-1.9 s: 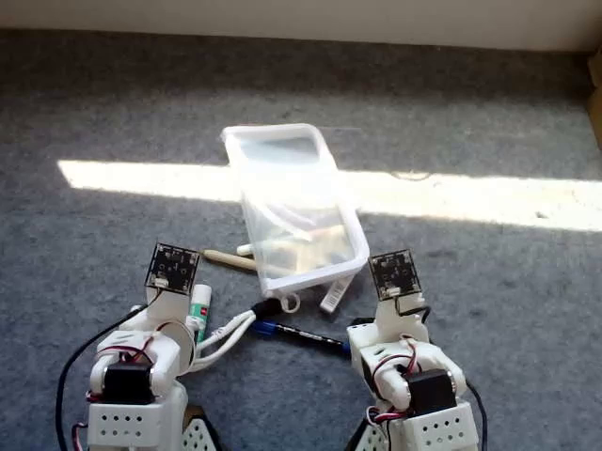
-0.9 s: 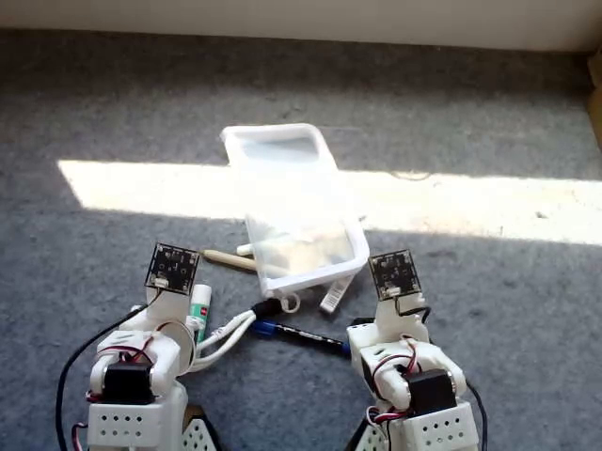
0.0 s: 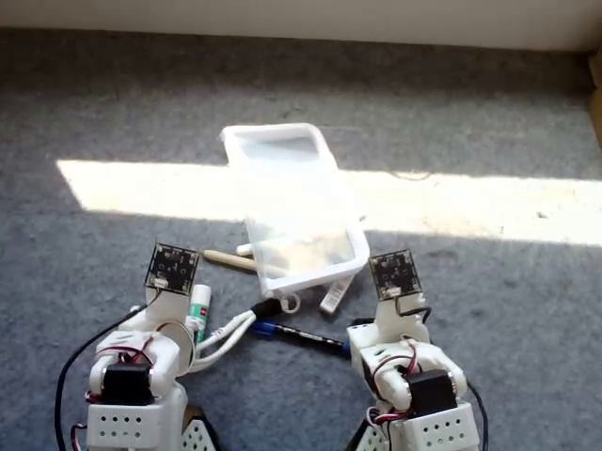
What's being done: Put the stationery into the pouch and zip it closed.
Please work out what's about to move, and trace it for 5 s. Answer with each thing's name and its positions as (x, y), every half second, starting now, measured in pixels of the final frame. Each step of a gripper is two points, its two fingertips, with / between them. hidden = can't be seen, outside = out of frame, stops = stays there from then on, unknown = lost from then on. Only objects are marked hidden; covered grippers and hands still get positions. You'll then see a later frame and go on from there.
right gripper: (357, 320)/(368, 319) (355, 320)/(366, 319) (369, 305)/(381, 307) (370, 290)/(381, 291) (350, 283)/(363, 282) (309, 288)/(333, 286) (277, 296)/(309, 293) (262, 301)/(296, 299) (258, 303)/(288, 303) (257, 308)/(281, 308) (256, 307)/(273, 306)

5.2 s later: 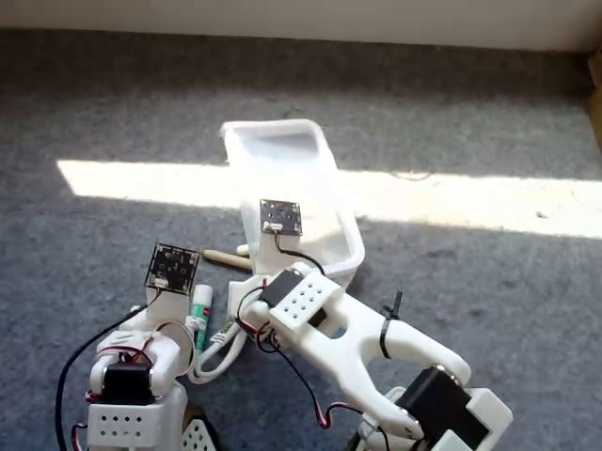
right gripper: (256, 306)/(270, 305) (260, 302)/(273, 301) (266, 293)/(279, 290) (288, 304)/(299, 297) (293, 310)/(305, 302) (295, 315)/(306, 307) (296, 318)/(307, 310) (298, 317)/(310, 309) stops

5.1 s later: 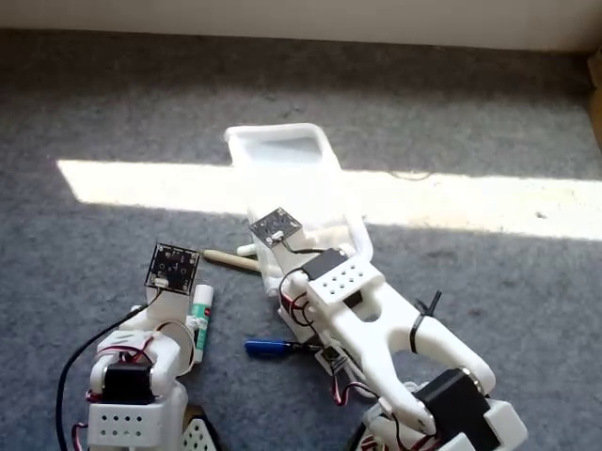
translucent white zipper pouch: (297, 208) (292, 197) (287, 185) (282, 179) (278, 187) (274, 195) stops
left gripper: (164, 321)/(175, 323) (164, 321)/(175, 323) (164, 321)/(175, 323) (160, 318)/(172, 320) (149, 309)/(163, 310) (138, 300)/(155, 300) (119, 266)/(149, 264) (124, 238)/(166, 237) (167, 232)/(221, 237) (206, 233)/(267, 245) (212, 232)/(267, 241)
right gripper: (300, 314)/(311, 306) (291, 286)/(303, 279) (280, 256)/(293, 250) (272, 238)/(285, 233) (267, 243)/(281, 237) (261, 248)/(277, 241) (258, 253)/(275, 245) (258, 258)/(275, 250) (258, 261)/(276, 253) (259, 260)/(276, 253) (261, 256)/(277, 250)

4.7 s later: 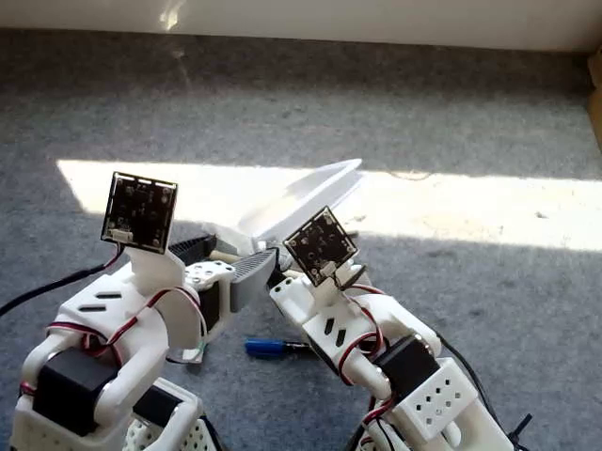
translucent white zipper pouch: (276, 203) (277, 196) (277, 194) (277, 192) (277, 191) (276, 189) (273, 189) (265, 191) (257, 191) (247, 191) (245, 191)
left gripper: (215, 236)/(277, 249) (209, 229)/(259, 235) (205, 228)/(256, 234) (200, 228)/(252, 233) (198, 224)/(250, 227) (200, 220)/(248, 221) (204, 221)/(239, 223) (198, 221)/(211, 223) (185, 219)/(191, 219) (177, 217)/(183, 218) (174, 217)/(182, 217)
right gripper: (261, 260)/(277, 253) (261, 253)/(277, 247) (264, 251)/(280, 245) (268, 249)/(284, 242) (270, 248)/(286, 241) (269, 247)/(286, 241) (269, 247)/(286, 240) (271, 241)/(288, 235) (293, 233)/(310, 227) (321, 222)/(343, 217) (341, 213)/(364, 210)

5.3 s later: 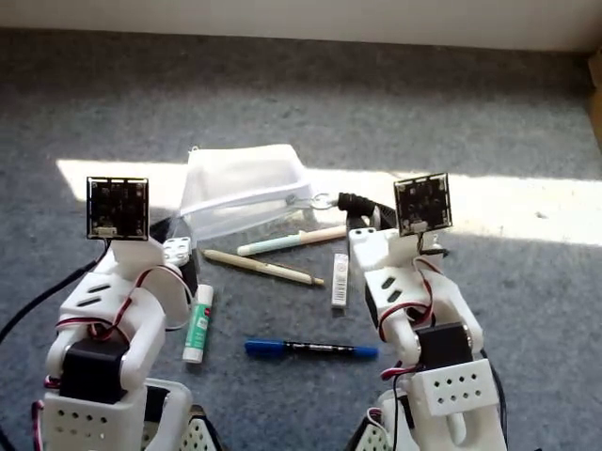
translucent white zipper pouch: (245, 192) (255, 194) (251, 194) (237, 195) (224, 198) (226, 196) (226, 173) (213, 185) (200, 194) (189, 193) (182, 192)
left gripper: (174, 216)/(182, 217) (173, 221)/(218, 222) (180, 225)/(204, 225) (171, 217)/(181, 219) (152, 206)/(160, 207) (152, 189)/(160, 189) (153, 163)/(163, 164) (139, 184)/(148, 183) (125, 200)/(134, 198) (116, 202)/(125, 200) (110, 204)/(119, 201)
right gripper: (352, 208)/(375, 206) (351, 206)/(376, 205) (349, 207)/(375, 205) (352, 211)/(385, 207) (356, 222)/(401, 214) (343, 258)/(401, 241) (323, 289)/(380, 263) (326, 275)/(378, 258) (332, 260)/(379, 251) (331, 258)/(374, 251) (327, 259)/(368, 252)

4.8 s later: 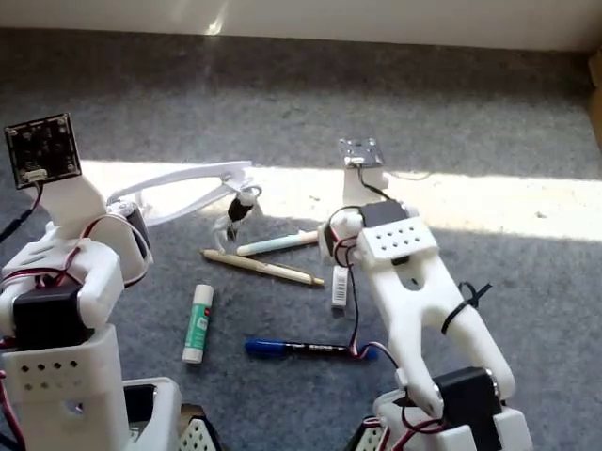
right gripper: (330, 256)/(372, 251) (322, 262)/(362, 255) (327, 260)/(365, 253) (328, 261)/(361, 255) (328, 263)/(355, 258) (329, 257)/(352, 253) (332, 260)/(355, 256) (332, 240)/(362, 240) (329, 245)/(362, 251) (324, 267)/(359, 271) (324, 271)/(359, 275)

